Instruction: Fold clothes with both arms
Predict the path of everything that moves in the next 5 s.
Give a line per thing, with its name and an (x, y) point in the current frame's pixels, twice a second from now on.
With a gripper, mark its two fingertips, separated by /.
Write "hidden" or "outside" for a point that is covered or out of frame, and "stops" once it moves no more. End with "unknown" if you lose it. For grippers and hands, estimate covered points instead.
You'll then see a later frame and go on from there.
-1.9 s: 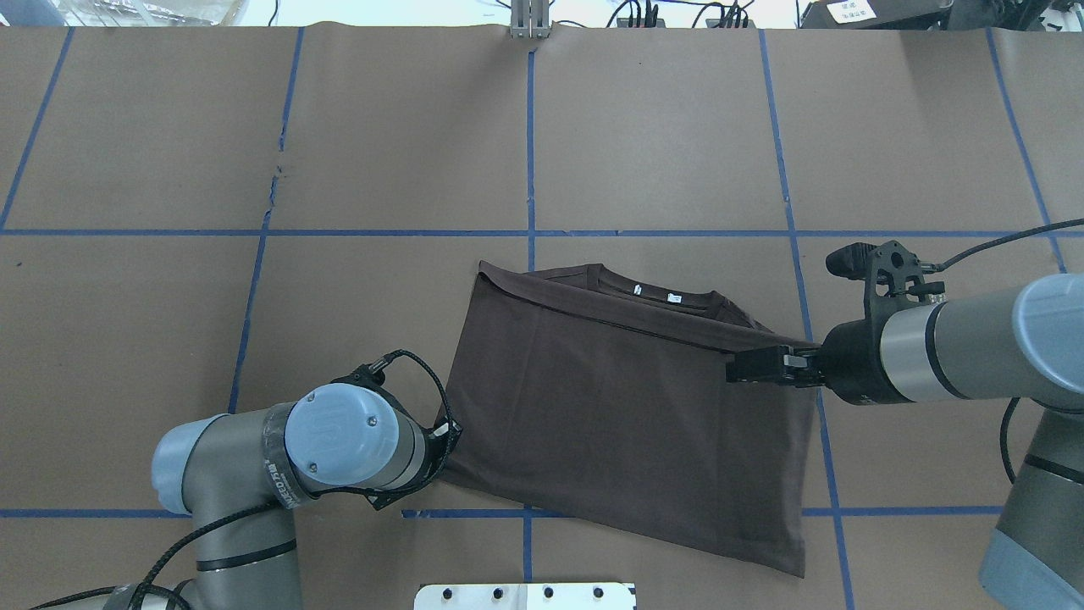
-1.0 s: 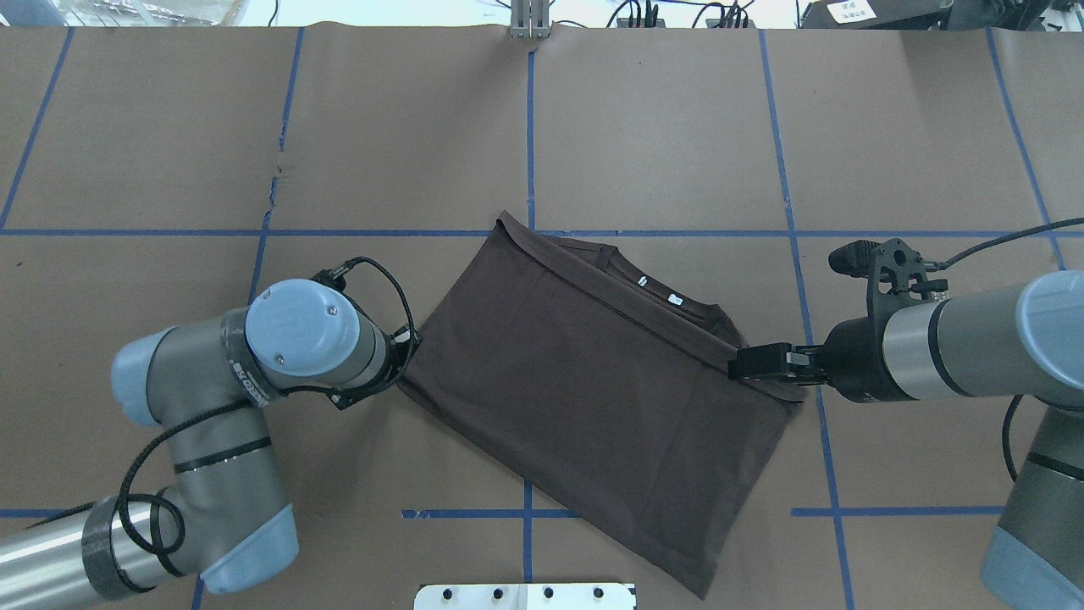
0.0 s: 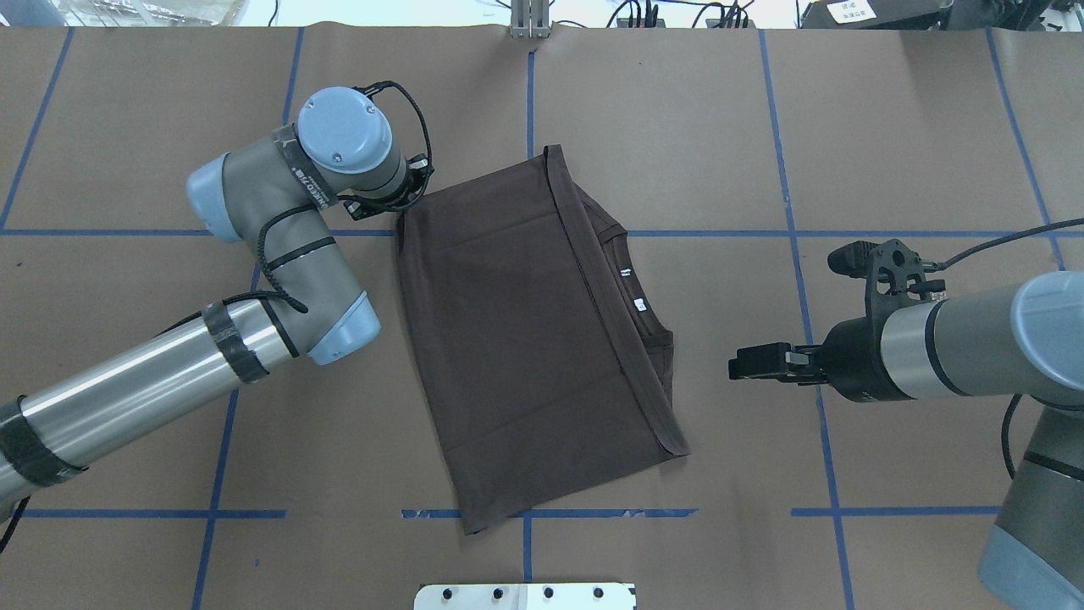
dark brown T-shirt: (532, 336) (532, 317) (531, 308) stops
robot's left gripper: (401, 201)/(402, 200) (446, 163)/(447, 163) (453, 143)/(463, 137) (407, 132)/(460, 109) (342, 160)/(405, 139) (337, 207)/(405, 186) (333, 218)/(401, 197) stops
robot's right gripper: (732, 370)/(794, 376) (732, 370)/(794, 376) (731, 370)/(794, 376) (711, 362)/(774, 368) (650, 364)/(718, 367) (596, 412)/(662, 407) (601, 436)/(666, 430) (612, 446)/(677, 438) (618, 449)/(683, 441) (628, 442)/(693, 434) (647, 436)/(712, 427)

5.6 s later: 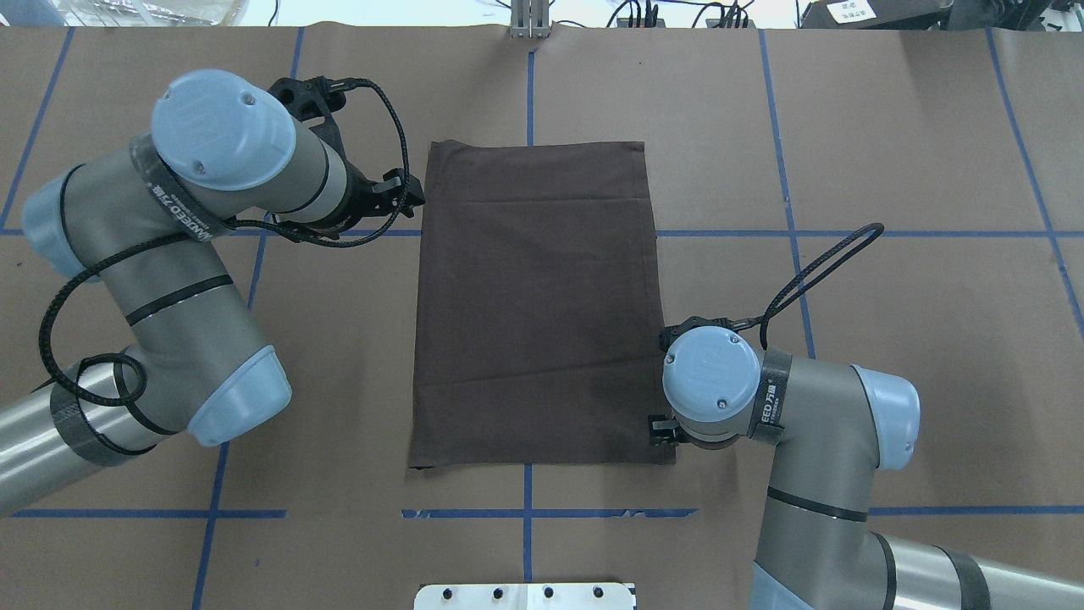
robot's left gripper: (339, 230)/(407, 210) (345, 268)/(410, 246) (390, 398)/(447, 364) (406, 459)/(462, 423) (404, 468)/(456, 434) (416, 459)/(442, 442) (424, 454)/(425, 453) stops
robot's right gripper: (677, 438)/(744, 429) (638, 398)/(707, 391) (612, 366)/(683, 362) (614, 356)/(684, 353) (615, 351)/(686, 349) (615, 350)/(686, 348) (617, 351)/(688, 349) (617, 363)/(688, 369) (589, 404)/(652, 429) (603, 417)/(662, 447) (616, 426)/(674, 455)

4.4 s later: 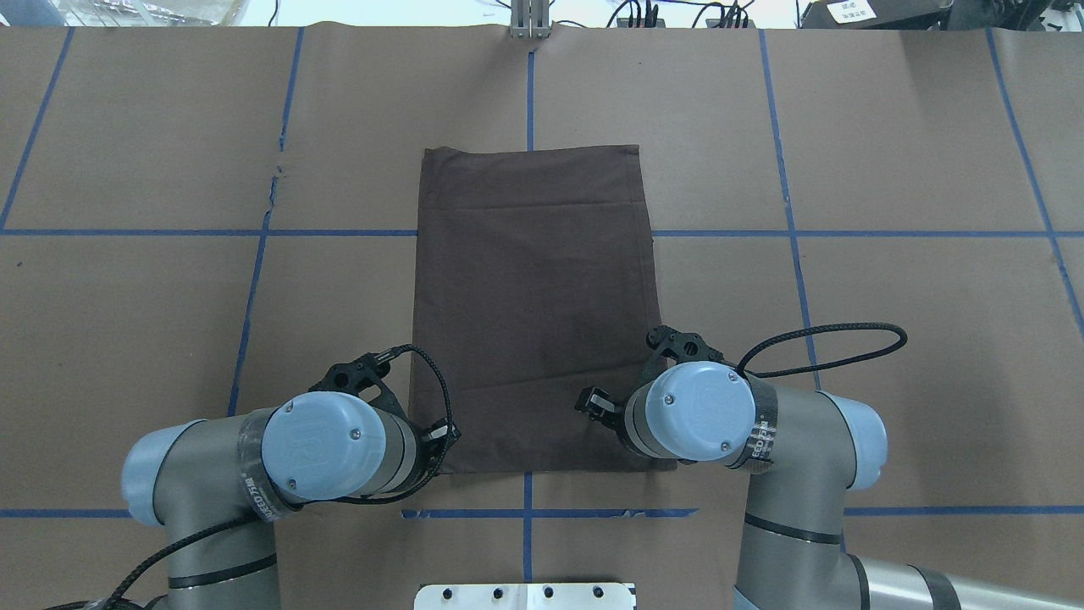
dark brown T-shirt: (537, 313) (537, 313) (537, 313) (537, 314) (536, 315) (535, 315) (528, 330) (515, 357) (505, 370) (500, 355) (497, 341)
robot's left gripper: (426, 459)/(428, 458) (427, 459)/(428, 458) (428, 459)/(429, 458) (428, 458)/(429, 457) (428, 458)/(429, 457) (428, 458)/(429, 457) (429, 458)/(430, 457) (435, 469)/(437, 468) (435, 554)/(437, 553) (425, 517)/(427, 516) (391, 382)/(393, 381)
robot's right gripper: (597, 414)/(656, 443) (614, 425)/(672, 454) (616, 431)/(674, 459) (615, 434)/(669, 460) (611, 437)/(661, 460) (613, 437)/(645, 453) (620, 436)/(624, 438) (616, 435)/(620, 436) (630, 484)/(633, 485) (602, 431)/(606, 432) (583, 313)/(586, 315)

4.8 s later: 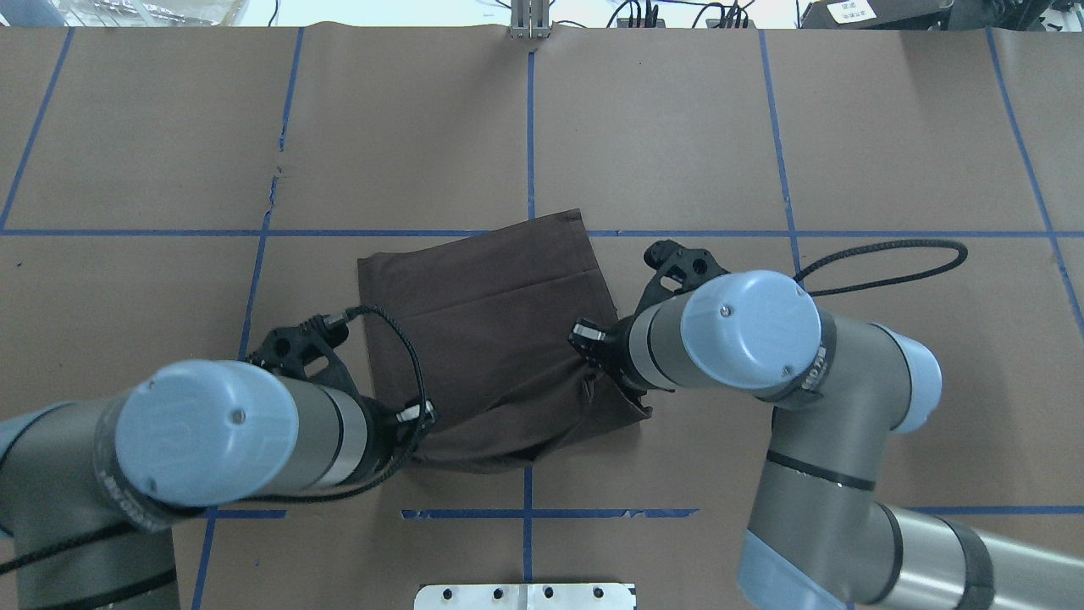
robot's left gripper: (409, 446)/(411, 445) (381, 304)/(382, 303) (336, 219)/(376, 200) (285, 178)/(344, 154) (204, 126)/(269, 110) (166, 107)/(233, 93) (156, 103)/(223, 89) (151, 100)/(219, 85) stops
robot's right gripper: (595, 364)/(599, 366) (554, 255)/(560, 258) (563, 164)/(603, 183) (554, 148)/(610, 174) (539, 209)/(601, 225) (523, 275)/(585, 271) (506, 260)/(564, 251) (513, 201)/(569, 190) (503, 191)/(561, 180) (513, 239)/(571, 227) (533, 257)/(590, 244)

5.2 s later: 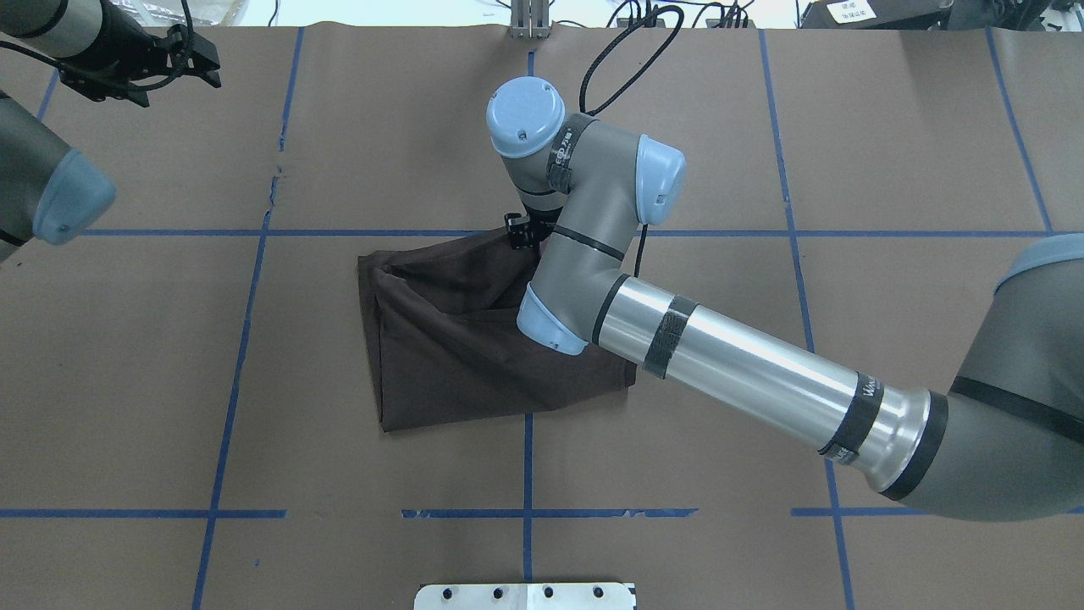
dark brown T-shirt: (495, 327) (495, 327) (495, 327) (495, 327) (495, 327) (495, 327) (495, 327) (495, 327) (495, 327) (484, 311) (468, 293)
robot's left gripper: (148, 99)/(215, 82) (148, 99)/(215, 82) (171, 106)/(237, 89) (313, 210)/(369, 189) (383, 249)/(428, 229) (380, 252)/(417, 235) (369, 258)/(406, 242) (375, 274)/(413, 259) (384, 273)/(403, 265) (387, 258)/(388, 258) (337, 207)/(338, 206)
robot's right gripper: (542, 249)/(598, 234) (574, 206)/(628, 184) (545, 189)/(602, 173) (540, 172)/(601, 167) (551, 161)/(613, 158) (553, 162)/(615, 159) (559, 167)/(620, 164) (563, 171)/(624, 168) (564, 170)/(625, 167) (566, 171)/(627, 169) (576, 178)/(637, 175)

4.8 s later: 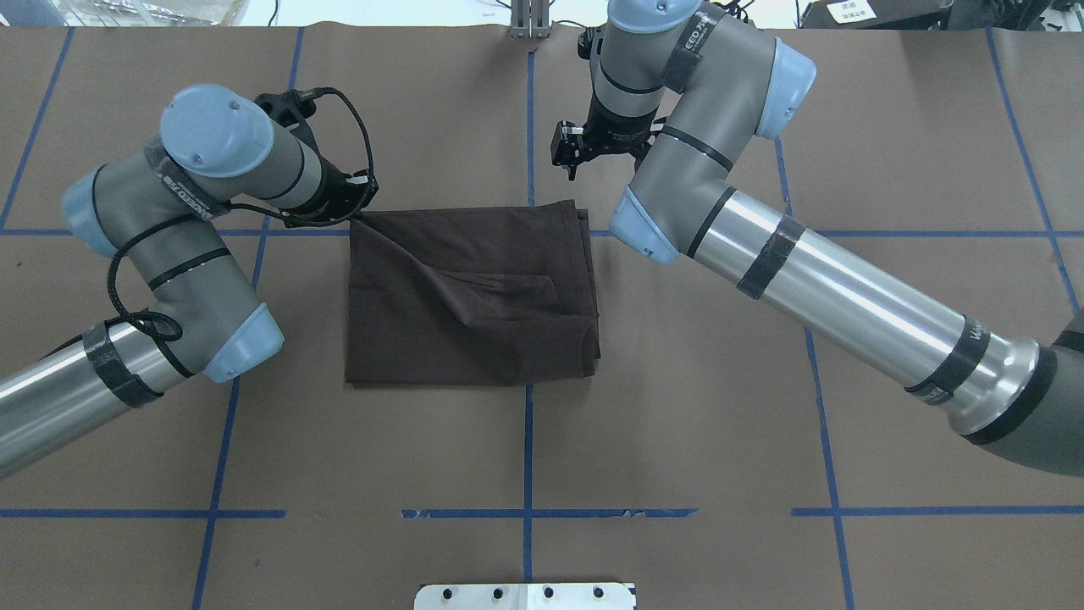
dark brown T-shirt: (473, 295) (462, 290) (452, 285) stops
robot's left gripper: (358, 219)/(359, 219) (327, 206)/(331, 205) (291, 188)/(344, 170) (288, 179)/(346, 160) stops
robot's right gripper: (573, 176)/(634, 173) (575, 177)/(636, 174) (550, 206)/(610, 206) (524, 249)/(578, 251) (506, 265)/(549, 264) (501, 263)/(529, 261) (500, 269)/(525, 267) (511, 267)/(514, 267) (511, 262)/(514, 261) (507, 260)/(520, 258) (503, 259)/(525, 257)

